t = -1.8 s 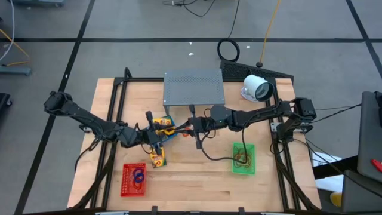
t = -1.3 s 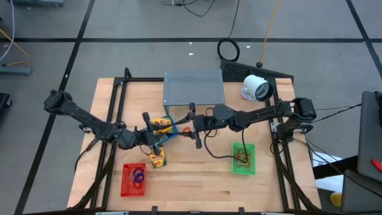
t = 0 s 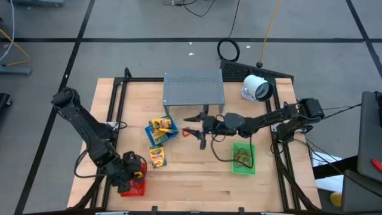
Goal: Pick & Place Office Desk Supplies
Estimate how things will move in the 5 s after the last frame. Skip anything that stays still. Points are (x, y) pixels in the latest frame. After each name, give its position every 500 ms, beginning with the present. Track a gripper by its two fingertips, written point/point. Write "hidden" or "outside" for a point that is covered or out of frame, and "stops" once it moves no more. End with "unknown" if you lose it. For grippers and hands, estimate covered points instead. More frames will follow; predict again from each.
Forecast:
orange carabiner clip: (138, 174) (135, 175) (132, 176) (131, 180) (131, 184) stops
robot's left gripper: (138, 178)/(138, 179) (133, 176)/(133, 177) (131, 174)/(131, 182) (136, 174)/(135, 180) (157, 140)/(158, 145) (177, 115)/(179, 119) (187, 123)/(188, 127) (188, 128)/(189, 132) (186, 124)/(188, 128) (185, 129)/(186, 133) (186, 137)/(188, 141)
robot's right gripper: (182, 127)/(183, 119) (186, 134)/(187, 126) (187, 133)/(188, 125) (187, 133)/(188, 125) (191, 131)/(194, 123) (214, 131)/(217, 123) stops

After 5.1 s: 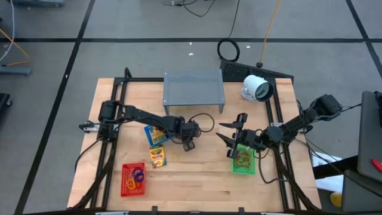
red carabiner clip: hidden hidden (187, 150) (189, 150) (189, 150) (189, 150) (188, 150) (188, 150) (187, 150) (191, 148) (169, 158)
robot's left gripper: (187, 138)/(189, 142) (187, 147)/(188, 151) (188, 149)/(188, 149) (188, 152)/(188, 152) (187, 147)/(187, 149) (186, 143)/(187, 148) (186, 145)/(187, 150) (185, 147)/(186, 151) (187, 149)/(187, 150) (192, 145)/(192, 145) (163, 147)/(163, 147)

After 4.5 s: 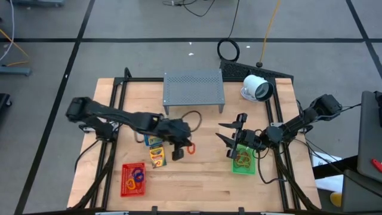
red carabiner clip: (191, 148) (169, 158) (148, 169) (135, 175) hidden hidden hidden (131, 174) stops
robot's left gripper: (192, 145)/(192, 145) (163, 147)/(163, 147) (135, 159)/(135, 159) (131, 171)/(131, 171) (127, 169)/(130, 171) (133, 172)/(136, 177) (148, 147)/(149, 155) (135, 126)/(135, 134) (134, 131)/(132, 138) (138, 123)/(137, 131) (148, 122)/(147, 128)
robot's right gripper: (217, 132)/(219, 124) (217, 132)/(219, 123) (216, 129)/(218, 121) (215, 129)/(218, 121) (215, 129)/(218, 121) (215, 129)/(218, 121) (214, 135)/(215, 126) (186, 134)/(187, 125) (174, 126)/(175, 117) (162, 128)/(163, 119) (166, 144)/(165, 137)

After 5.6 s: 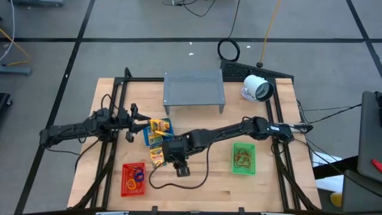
robot's right gripper: (174, 165)/(173, 157) (168, 163)/(165, 156) (169, 160)/(167, 153) (171, 160)/(169, 156) (170, 160)/(169, 157) (174, 159)/(174, 159) (178, 161)/(178, 161) (187, 161)/(187, 161) (196, 162)/(196, 162) (208, 162)/(208, 162) (205, 162)/(205, 162)

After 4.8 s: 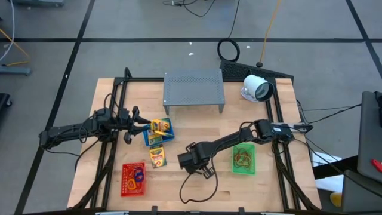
robot's right gripper: (208, 162)/(208, 162) (201, 159)/(201, 159) (195, 160)/(195, 159) (190, 164)/(191, 156) (191, 162)/(192, 154) (194, 162)/(195, 155) (197, 161)/(197, 153) (196, 161)/(196, 157) (193, 160)/(193, 160) (197, 147)/(197, 147) (220, 138)/(220, 138)

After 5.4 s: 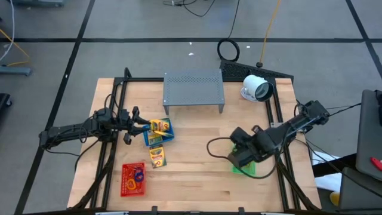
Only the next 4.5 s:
robot's left gripper: (151, 124)/(150, 129) (151, 124)/(150, 129) (151, 124)/(150, 130) (151, 124)/(150, 129) (151, 124)/(150, 130) (149, 126)/(147, 132) (147, 126)/(144, 132) (147, 126)/(144, 132) (146, 129)/(143, 134) (144, 121)/(144, 126)
robot's right gripper: (239, 142)/(239, 142) (254, 151)/(254, 151) (247, 156)/(247, 156) (243, 154)/(245, 152) (240, 153)/(245, 149) (223, 141)/(227, 137) (211, 151)/(211, 144) (204, 147)/(204, 140) (199, 139)/(201, 133) (197, 138)/(198, 132)

